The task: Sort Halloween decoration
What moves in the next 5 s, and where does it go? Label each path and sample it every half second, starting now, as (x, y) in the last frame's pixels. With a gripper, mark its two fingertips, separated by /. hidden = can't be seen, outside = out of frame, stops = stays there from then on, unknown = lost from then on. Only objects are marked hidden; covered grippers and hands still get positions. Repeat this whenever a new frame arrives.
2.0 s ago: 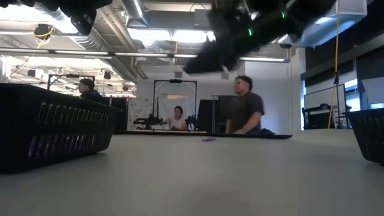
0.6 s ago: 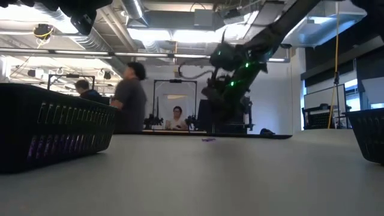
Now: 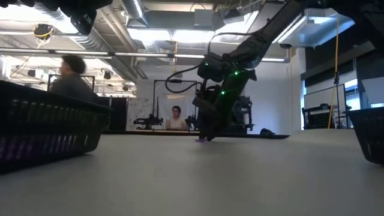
purple toy spider: (200, 140) (198, 140) (195, 140) (191, 130) (179, 111) (133, 59) (84, 5) hidden hidden hidden hidden
robot's right gripper: (200, 139)/(206, 140) (201, 141)/(206, 140) (196, 138)/(203, 137) (196, 143)/(197, 143) (185, 115)/(185, 115) (138, 55)/(138, 55) (88, 26)/(88, 26) (79, 43)/(91, 56) (168, 65)/(172, 72) (199, 121)/(205, 123) (194, 136)/(200, 137)

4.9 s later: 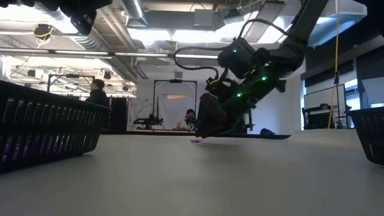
purple toy spider: (196, 142) (194, 140) (176, 104) hidden hidden hidden hidden hidden hidden hidden hidden
robot's right gripper: (196, 134)/(201, 135) (196, 149)/(199, 148) (179, 108)/(179, 109) (109, 12)/(109, 13) (75, 35)/(87, 52) (175, 8)/(176, 22) (265, 12)/(263, 19) (285, 56)/(286, 60) (284, 66)/(286, 69) (283, 80)/(284, 82) (284, 83)/(285, 85)

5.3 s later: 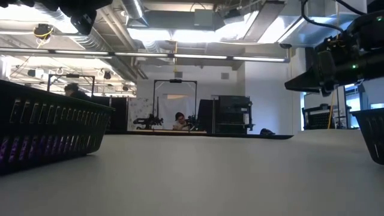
robot's left gripper: outside (73, 25)/(63, 17) (136, 29)/(138, 26) (142, 46)/(144, 43) (109, 60)/(110, 57) (103, 81)/(105, 80) stops

